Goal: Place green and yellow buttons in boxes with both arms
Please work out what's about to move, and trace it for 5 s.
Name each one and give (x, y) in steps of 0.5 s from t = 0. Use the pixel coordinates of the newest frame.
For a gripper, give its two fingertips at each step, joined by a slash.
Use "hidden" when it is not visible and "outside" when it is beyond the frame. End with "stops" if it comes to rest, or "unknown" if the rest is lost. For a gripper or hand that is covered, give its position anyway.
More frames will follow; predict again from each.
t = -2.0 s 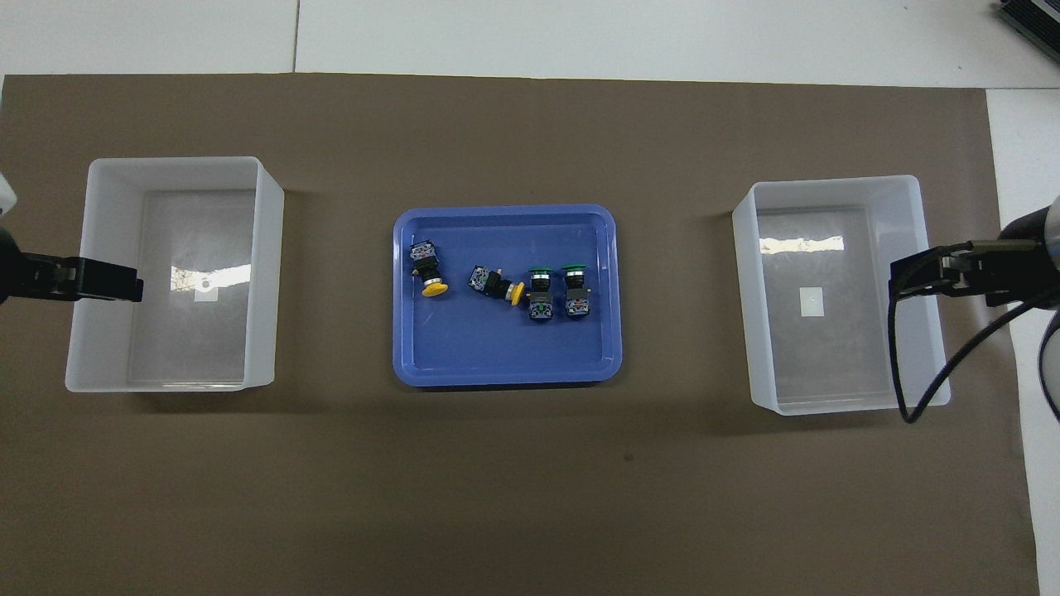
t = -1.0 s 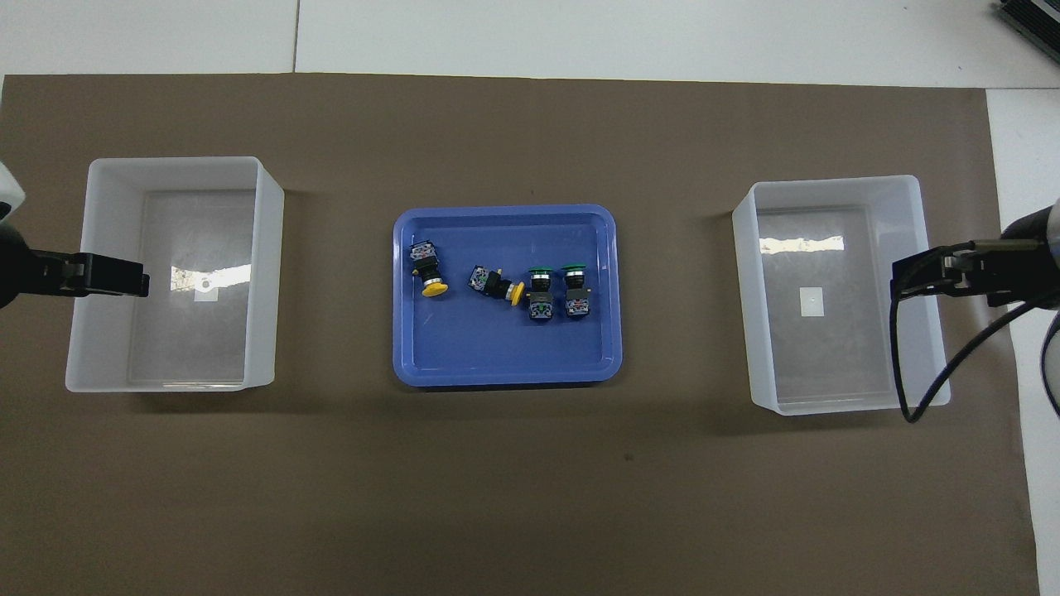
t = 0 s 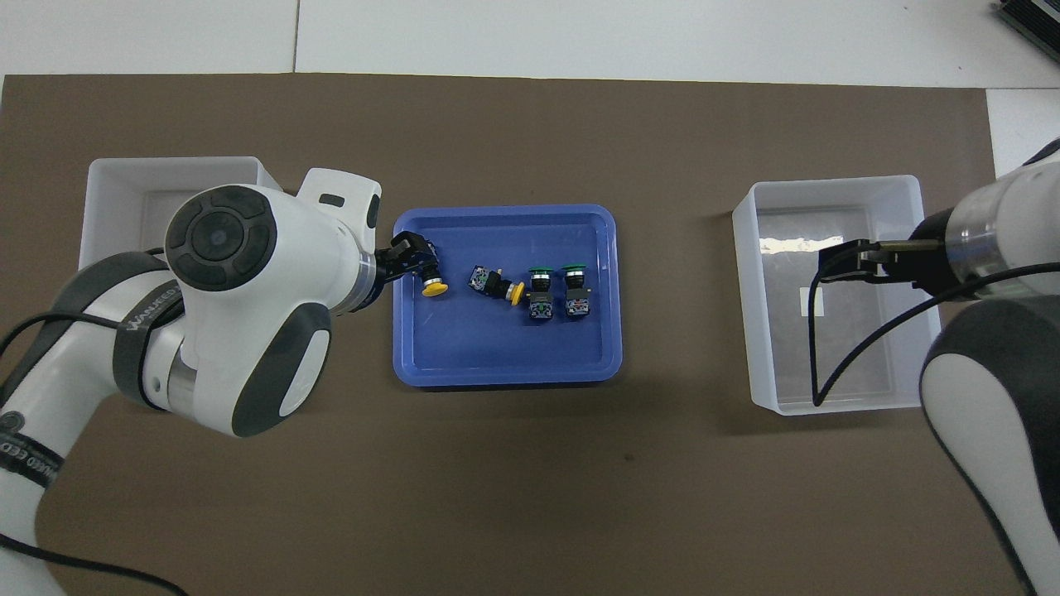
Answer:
yellow button: (427, 268) (427, 268) (427, 268) (427, 268) (427, 268) hidden hidden hidden hidden (353, 219) (309, 213)
robot's left gripper: (412, 262)/(354, 299) (427, 258)/(373, 291) (441, 261)/(388, 287) (449, 262)/(397, 287) (456, 264)/(405, 289) (453, 269)/(419, 286) (449, 272)/(427, 284) (448, 267)/(425, 279) (425, 237)/(401, 250) (368, 221)/(341, 233) (300, 222)/(271, 230)
robot's right gripper: (905, 278)/(821, 273) (791, 280)/(717, 280) (694, 271)/(628, 271) (656, 276)/(595, 277) (626, 279)/(566, 283) (609, 292)/(552, 297) (606, 299)/(552, 305) (597, 298)/(560, 301) (597, 300)/(560, 300) stops

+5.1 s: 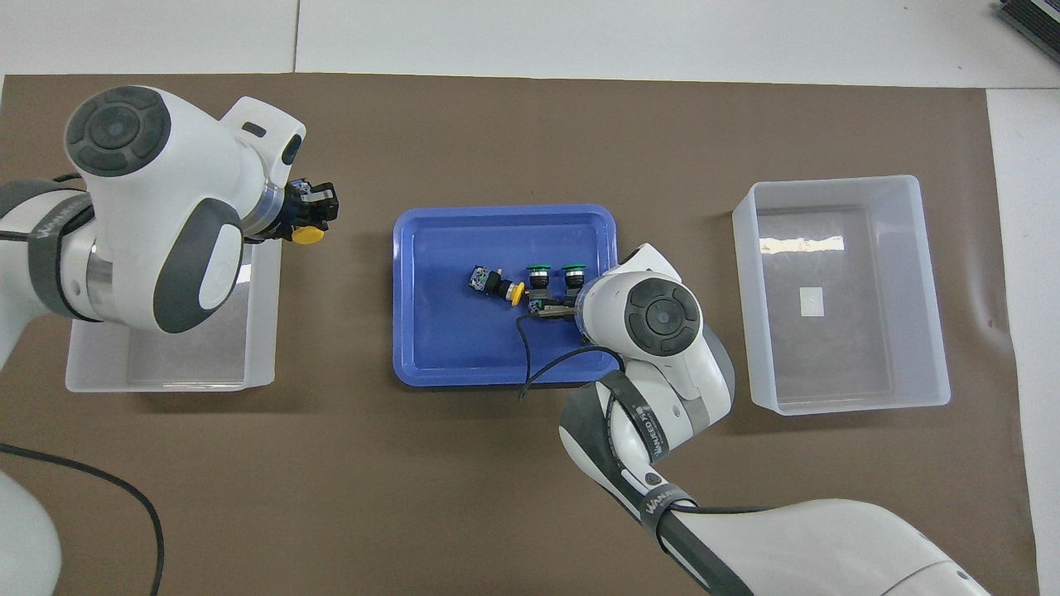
yellow button: (303, 212) (252, 226) (215, 237) (218, 250) (237, 280) (237, 280) hidden hidden (237, 280) stops
green button: (575, 291) (616, 268) (646, 250) (774, 253) (867, 264) (846, 260) (832, 253) stops
robot's left gripper: (293, 223)/(264, 230) (237, 234)/(207, 238) (224, 253)/(194, 254) (227, 252)/(188, 253) (228, 250)/(185, 251) (267, 249)/(231, 255) (368, 238)/(337, 254) (439, 245)/(417, 271) (468, 257)/(450, 282) (479, 259)/(462, 284) (500, 276)/(483, 302)
robot's right gripper: (598, 308)/(564, 307) (598, 295)/(573, 294) (703, 275)/(675, 273) (819, 284)/(790, 286) (891, 290)/(862, 292) (858, 275)/(832, 277) (850, 267)/(825, 268) (876, 265)/(824, 266) (901, 233)/(838, 231) (857, 216)/(789, 211) (782, 215)/(716, 207)

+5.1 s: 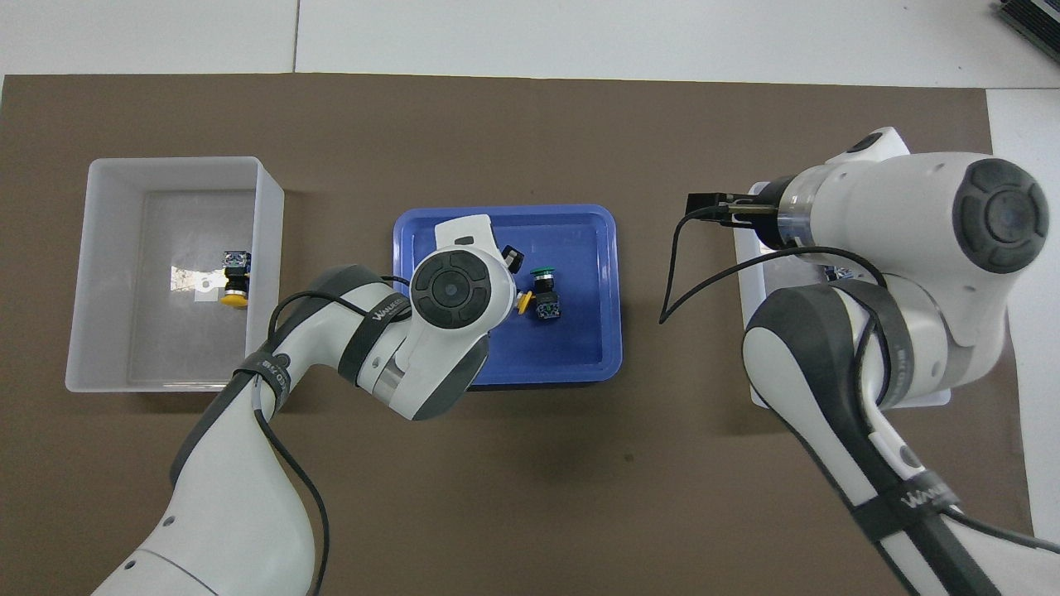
yellow button: (505, 293) (508, 296) (508, 297) (505, 300) (505, 300) (502, 297) (457, 265) (388, 237) (300, 243) (224, 255) (169, 265)
green button: (545, 295) (548, 296) (549, 296) (551, 295) (552, 295) (552, 295) (551, 295) (549, 294) (548, 290) (569, 273) (624, 241)
robot's left gripper: (502, 278)/(485, 305) (506, 283)/(488, 313) (508, 275)/(485, 318) (507, 266)/(484, 311) (506, 272)/(486, 312) (501, 277)/(489, 300) (467, 244)/(455, 267) (382, 206)/(365, 231) (292, 221)/(266, 239) (217, 241)/(187, 250) (165, 252)/(133, 257)
robot's right gripper: (768, 216)/(702, 208) (693, 240)/(630, 232) (672, 270)/(610, 266) (663, 283)/(603, 280) (633, 289)/(574, 289) (615, 297)/(559, 298) (600, 307)/(544, 311) (582, 311)/(529, 316) (566, 307)/(543, 310) (582, 287)/(558, 288) (691, 256)/(664, 255)

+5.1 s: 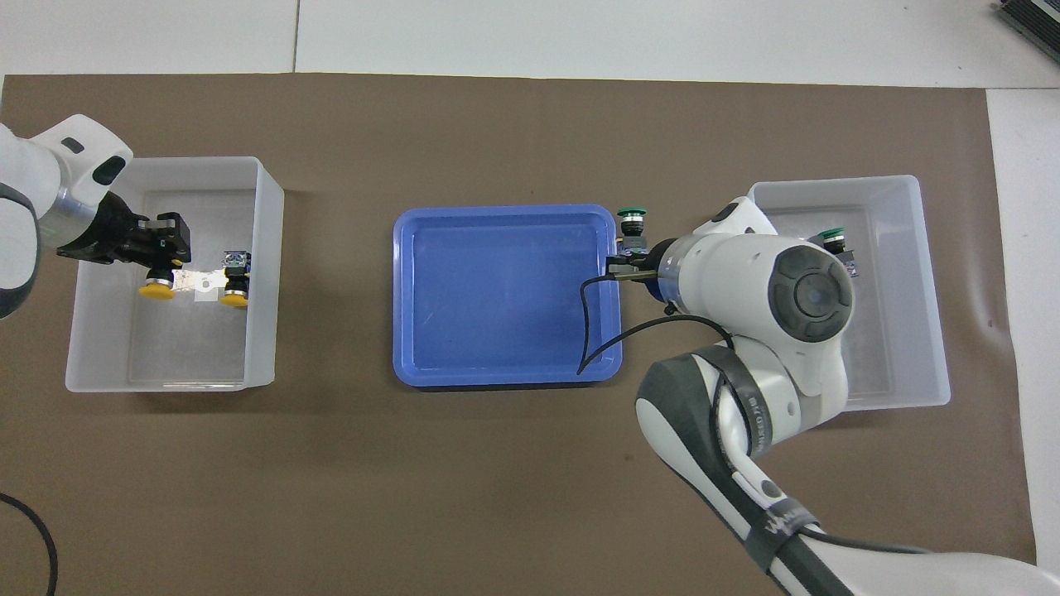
yellow button: (162, 267) (118, 273) (179, 295) stops
green button: (631, 237) (799, 236) (829, 252) (807, 249) stops
robot's left gripper: (159, 251)/(127, 256) (118, 248)/(77, 252) (120, 243)/(68, 248) (130, 244)/(75, 247) (117, 272)/(39, 272) (114, 304)/(28, 302) (134, 324)/(44, 322) (129, 323)/(37, 321) (127, 302)/(35, 299) stops
robot's right gripper: (705, 256)/(678, 255) (822, 261)/(795, 263) (849, 276)/(823, 279) (822, 270)/(799, 272) (819, 267)/(796, 268) (842, 256)/(792, 260) (884, 240)/(826, 240) (945, 250)/(871, 251) (978, 263)/(897, 265) (972, 273)/(889, 274) (973, 271)/(887, 275)

